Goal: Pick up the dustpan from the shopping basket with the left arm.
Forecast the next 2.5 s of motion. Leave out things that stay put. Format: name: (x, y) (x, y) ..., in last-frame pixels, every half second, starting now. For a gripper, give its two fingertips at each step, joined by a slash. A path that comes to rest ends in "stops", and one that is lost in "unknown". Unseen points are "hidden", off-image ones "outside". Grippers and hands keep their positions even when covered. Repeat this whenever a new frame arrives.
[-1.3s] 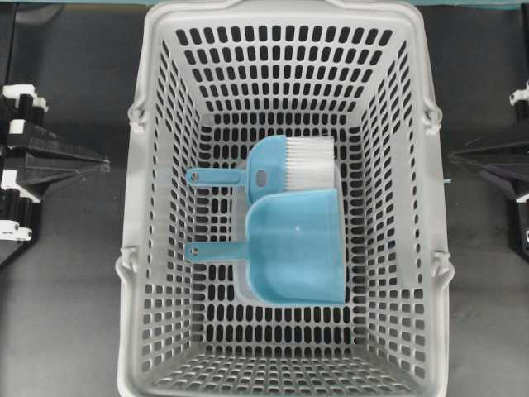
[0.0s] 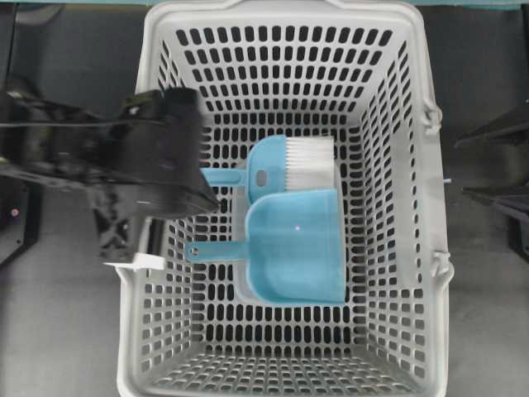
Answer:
blue dustpan: (271, 248) (271, 248) (271, 248) (270, 252) (270, 248) (276, 217)
robot's left gripper: (217, 204)/(216, 211) (245, 201)/(235, 267) (232, 221)/(226, 280) (230, 231)/(227, 274) (230, 238)/(228, 261) (239, 196)/(238, 224)

